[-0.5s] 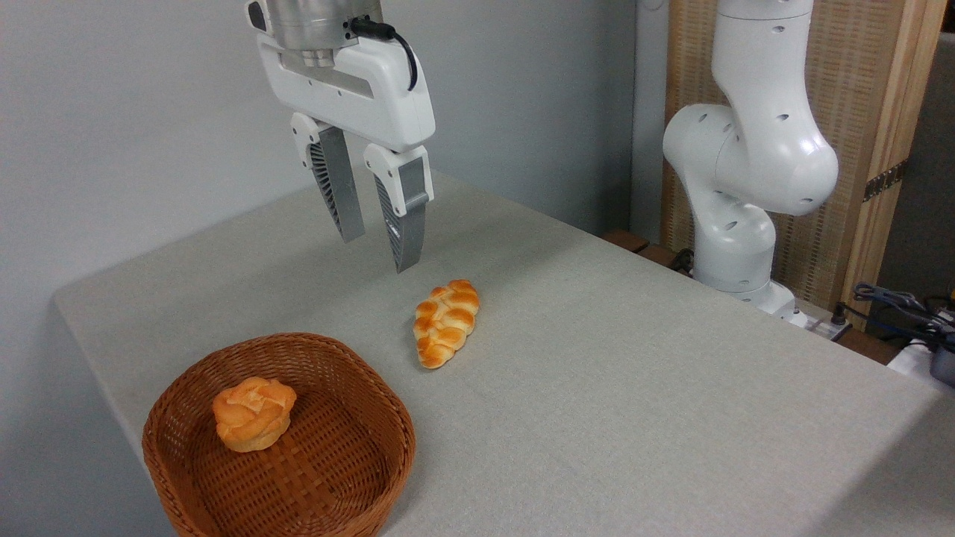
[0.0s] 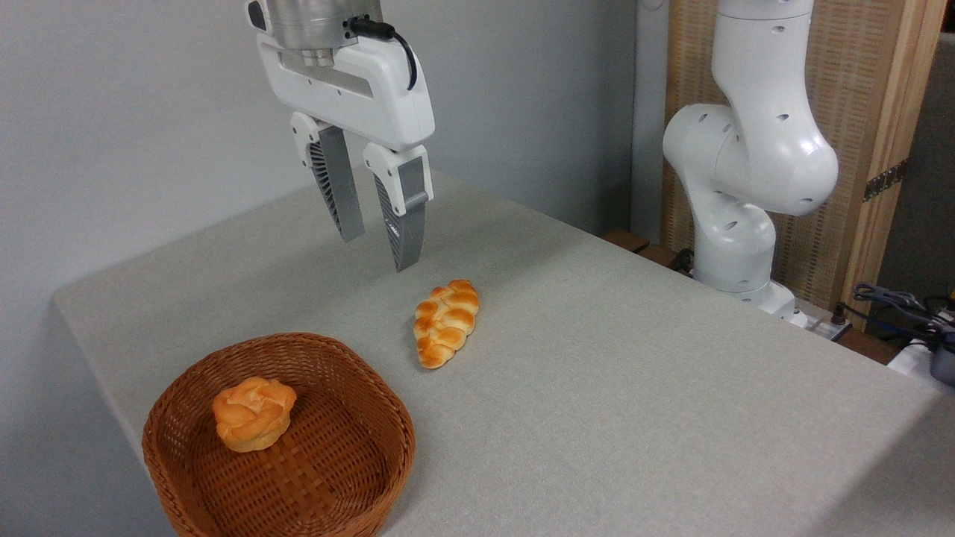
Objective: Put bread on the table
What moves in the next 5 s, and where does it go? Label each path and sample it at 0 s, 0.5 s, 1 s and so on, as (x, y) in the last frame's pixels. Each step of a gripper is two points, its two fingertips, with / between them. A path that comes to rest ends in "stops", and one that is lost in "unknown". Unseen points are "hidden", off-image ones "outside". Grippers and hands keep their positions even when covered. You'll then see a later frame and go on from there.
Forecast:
round knotted bread roll: (254, 413) (254, 413) (254, 413) (254, 413) (254, 413) (254, 413) (254, 413) (254, 414) (255, 416) (278, 391) (379, 320)
robot gripper: (354, 239)/(406, 268) (309, 261)/(358, 297) (264, 283)/(310, 326) (229, 314)/(267, 358) (229, 344)/(262, 387) (232, 377)/(266, 420) (235, 391)/(267, 433) (241, 395)/(267, 434) (245, 401)/(265, 425) (270, 374)/(287, 396) (378, 304)/(386, 325)

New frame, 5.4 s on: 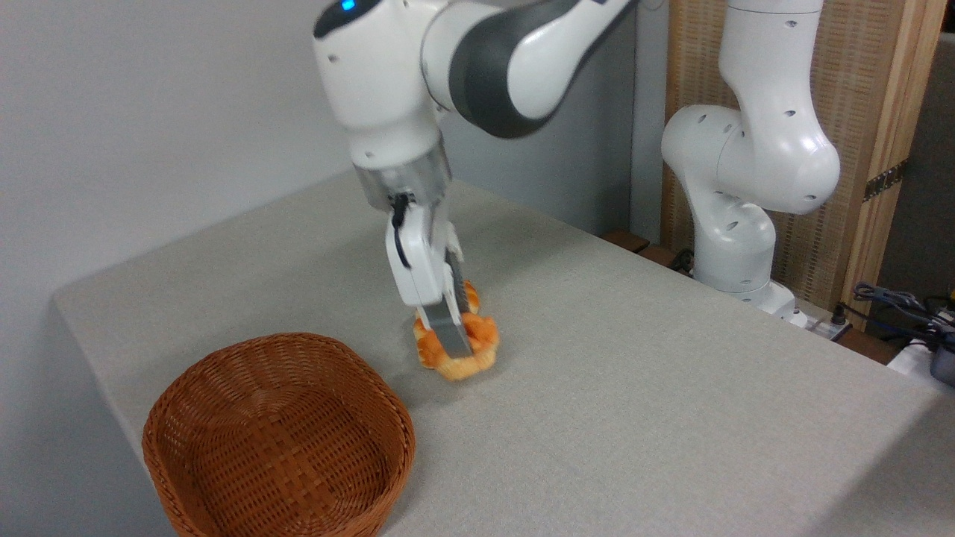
round knotted bread roll: (458, 345) (503, 376) (514, 379) (524, 382) stops
robot gripper: (464, 328)/(461, 357) (506, 358)/(501, 388) (488, 341)/(482, 385) (460, 320)/(456, 374) (406, 270)/(427, 321) (367, 248)/(417, 290) (348, 258)/(407, 291) stops

